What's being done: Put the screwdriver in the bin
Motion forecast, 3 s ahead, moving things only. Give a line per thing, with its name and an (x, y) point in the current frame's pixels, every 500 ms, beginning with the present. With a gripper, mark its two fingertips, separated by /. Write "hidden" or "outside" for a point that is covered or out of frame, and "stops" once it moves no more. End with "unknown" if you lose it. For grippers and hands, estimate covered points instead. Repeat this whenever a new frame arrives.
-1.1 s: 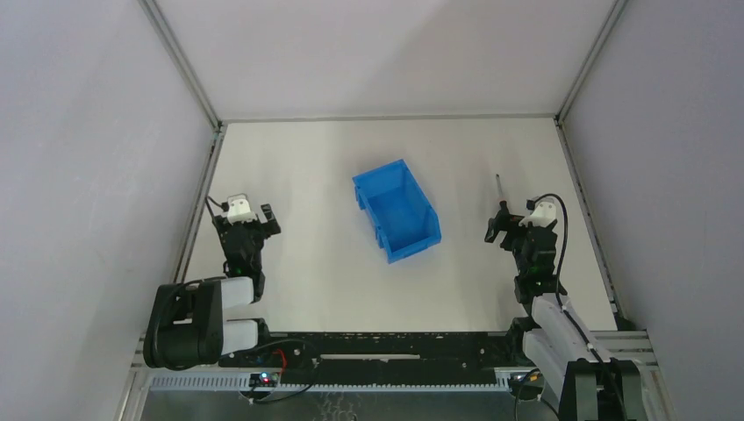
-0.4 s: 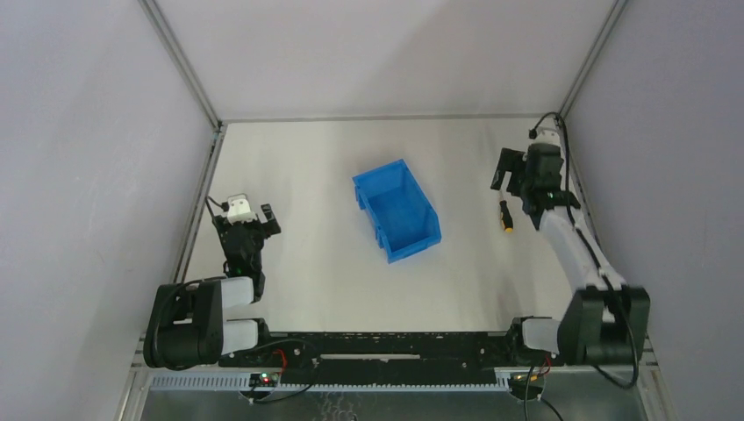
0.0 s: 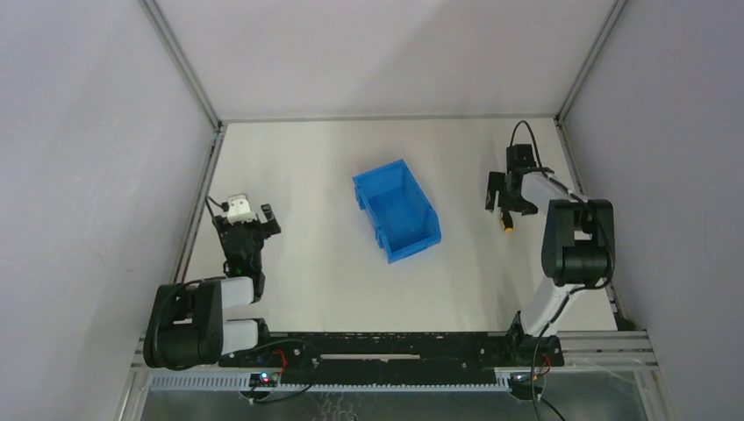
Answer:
black and yellow screwdriver: (503, 204) (508, 192) (482, 180) (415, 179) (401, 207) (399, 216) (399, 216)
right gripper: (489, 208)/(529, 213) (504, 201)/(513, 201) (479, 190)/(488, 190) (414, 192)/(425, 189) (400, 215)/(409, 212) (424, 215)/(451, 217) (469, 203)/(511, 215)

